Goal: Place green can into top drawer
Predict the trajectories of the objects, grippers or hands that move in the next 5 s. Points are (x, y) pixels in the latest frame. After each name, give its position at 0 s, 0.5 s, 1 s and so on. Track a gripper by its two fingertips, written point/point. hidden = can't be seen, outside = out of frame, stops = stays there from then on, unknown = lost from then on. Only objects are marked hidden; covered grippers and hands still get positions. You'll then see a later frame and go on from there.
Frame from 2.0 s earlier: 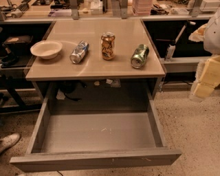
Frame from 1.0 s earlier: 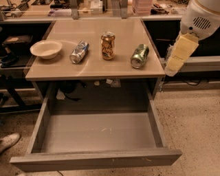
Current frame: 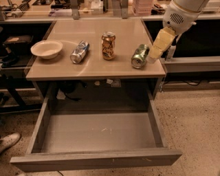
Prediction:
green can: (140, 56) (140, 56) (140, 56) (140, 56) (140, 56) (140, 56) (140, 56) (140, 56) (138, 56) (136, 57) (134, 58)
robot gripper: (151, 61)/(167, 43) (141, 58)/(166, 42) (132, 54)/(164, 40) (130, 53)/(162, 40) (124, 52)/(157, 42) (119, 53)/(153, 46) (117, 55)/(152, 48) (115, 55)/(150, 49) (114, 57)/(149, 50) (120, 58)/(144, 53) (125, 59)/(140, 54)

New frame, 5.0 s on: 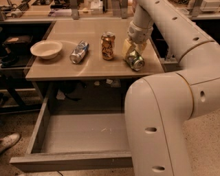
green can: (134, 58) (134, 58) (137, 59) (142, 67) (143, 74) (142, 81) (143, 93) (138, 97) (122, 110) (118, 113) (109, 118)
robot gripper: (125, 59)/(140, 54) (125, 58)/(140, 54) (128, 59)/(143, 54) (133, 66)/(148, 63) (134, 72)/(150, 70) (133, 77)/(149, 77) (133, 88)/(151, 89) (128, 93)/(146, 93) (112, 106)/(130, 106) (109, 108)/(126, 109) (101, 112)/(117, 115)

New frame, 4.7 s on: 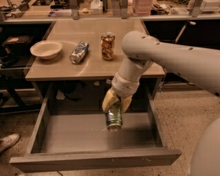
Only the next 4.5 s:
green can: (114, 116) (106, 118) (102, 121) (100, 124) (100, 125) (101, 124) (102, 123) (102, 123) (102, 122) (101, 122)
robot gripper: (105, 111)/(122, 112) (98, 113)/(115, 116) (95, 115)/(111, 120) (94, 117)/(110, 124) (94, 118)/(109, 125) (96, 117)/(110, 125) (97, 116)/(112, 125) (98, 115)/(112, 124) (96, 113)/(114, 125) (92, 110)/(116, 126)

